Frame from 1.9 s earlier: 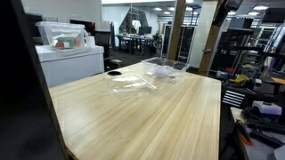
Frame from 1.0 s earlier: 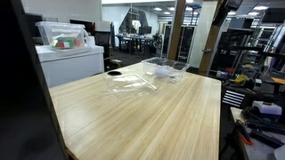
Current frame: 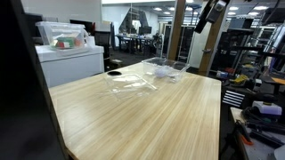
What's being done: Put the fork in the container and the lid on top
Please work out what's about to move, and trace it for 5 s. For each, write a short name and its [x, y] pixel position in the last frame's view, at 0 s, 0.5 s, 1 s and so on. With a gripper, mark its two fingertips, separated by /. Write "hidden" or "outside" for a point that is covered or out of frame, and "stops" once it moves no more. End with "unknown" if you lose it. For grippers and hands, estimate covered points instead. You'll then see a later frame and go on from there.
clear plastic fork: [117, 92] [117, 92] [117, 92] [117, 92] [117, 92] [117, 92] [115, 91] [112, 91] [112, 92] [116, 88] [126, 72]
gripper: [198, 32]/[209, 23] [179, 46]/[191, 46] [160, 59]/[170, 65] [148, 62]/[156, 70] [145, 69]/[155, 78] [135, 77]/[145, 88] [122, 82]/[131, 93] [117, 85]/[122, 93] [119, 91]/[120, 92] [125, 90]/[126, 92] [128, 74]/[129, 75]

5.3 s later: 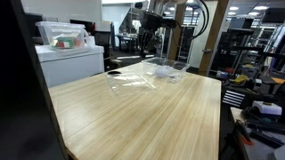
clear plastic fork: [135, 57] [148, 57] [160, 58] [164, 64] [165, 69] stops
gripper: [141, 57]/[142, 58] [163, 52]/[165, 52] [170, 55]/[171, 55] [171, 59]/[173, 59] [168, 60]/[174, 61] [153, 54]/[163, 55] [141, 61]/[153, 64] [142, 76]/[153, 80] [137, 78]/[144, 84] [138, 78]/[143, 84] [141, 79]/[143, 82]

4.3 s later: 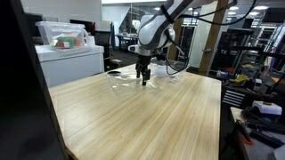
clear plastic lid: [132, 83] [132, 83] [132, 83] [131, 81] [129, 67] [127, 51] [137, 45] [151, 47] [162, 51] [166, 56] [165, 61]
gripper: [138, 78]/[144, 85] [140, 79]/[142, 83] [143, 82]/[145, 84] [142, 80]/[144, 82] [138, 67]/[140, 69] [139, 51]/[140, 54] [150, 45]/[153, 47] [163, 46]/[168, 48] [171, 48]/[175, 50] [173, 53]/[178, 53] [171, 57]/[176, 58]

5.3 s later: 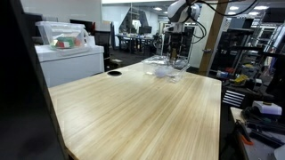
gripper: [171, 59]/[176, 59] [173, 60]/[178, 60] [173, 61]/[178, 62] [173, 62]/[177, 62] [173, 62]/[178, 62] [171, 60]/[181, 62] [174, 63]/[180, 63] [175, 63]/[179, 63] stops

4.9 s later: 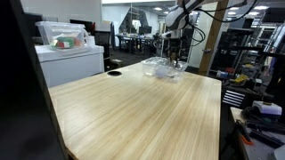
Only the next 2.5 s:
gripper: [172, 63]/[177, 63] [168, 61]/[179, 62] [167, 56]/[179, 57] [158, 44]/[167, 47] [152, 44]/[154, 48] [159, 46]/[154, 50]

